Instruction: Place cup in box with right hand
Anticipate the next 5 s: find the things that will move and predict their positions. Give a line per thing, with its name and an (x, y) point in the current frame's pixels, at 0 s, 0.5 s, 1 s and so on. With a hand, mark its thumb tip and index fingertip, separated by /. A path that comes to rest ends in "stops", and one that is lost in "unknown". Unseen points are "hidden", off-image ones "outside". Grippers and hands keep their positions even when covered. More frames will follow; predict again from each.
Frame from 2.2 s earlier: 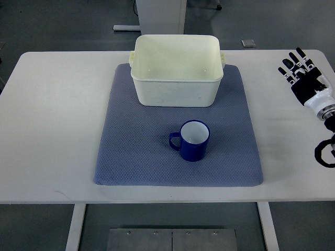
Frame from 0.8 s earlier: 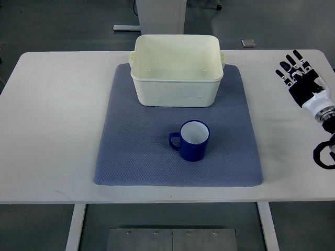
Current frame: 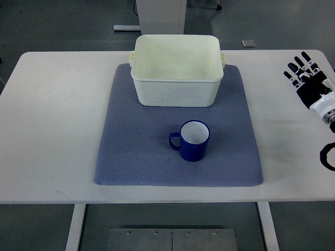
right five-fingered robot hand: (289, 64)/(303, 52) (291, 62)/(305, 50) (306, 63)/(316, 40) (310, 94)/(317, 60) (293, 131)/(299, 86) (275, 144)/(280, 94) (257, 144)/(262, 94) (255, 146)/(259, 96) (241, 155)/(243, 104) (222, 158)/(223, 108) (210, 159)/(211, 110)

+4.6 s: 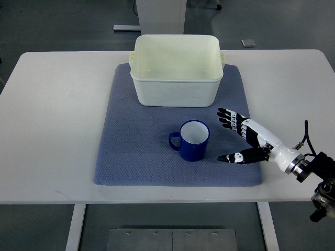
blue mug with white interior: (193, 141) (193, 141) (193, 141) (193, 141) (193, 141) (191, 138) (200, 132) (216, 123) (235, 108) (239, 88) (225, 69)
right five-fingered robot hand: (218, 158)/(219, 109) (207, 159)/(208, 110) (197, 160)/(198, 112) (192, 159)/(192, 114) (188, 157)/(187, 117) (185, 151)/(190, 121) (195, 146)/(201, 115) (211, 137)/(218, 106) (228, 122)/(239, 90) (232, 102)/(244, 69) (218, 83)/(230, 49)

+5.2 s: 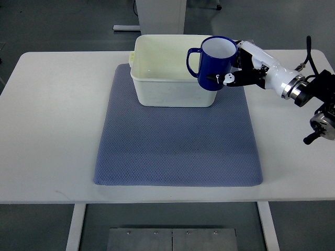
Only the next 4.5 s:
blue mug with white interior: (214, 63) (189, 53) (173, 45) (185, 45) (193, 46) (194, 56) (194, 81) stops
right five-fingered robot hand: (207, 77)/(219, 42) (181, 65)/(193, 34) (165, 55)/(177, 28) (174, 52)/(187, 30) (182, 52)/(196, 32) (184, 53)/(199, 27) (190, 40)/(211, 3) (214, 43)/(233, 10) (240, 50)/(257, 28) (266, 57)/(280, 47)

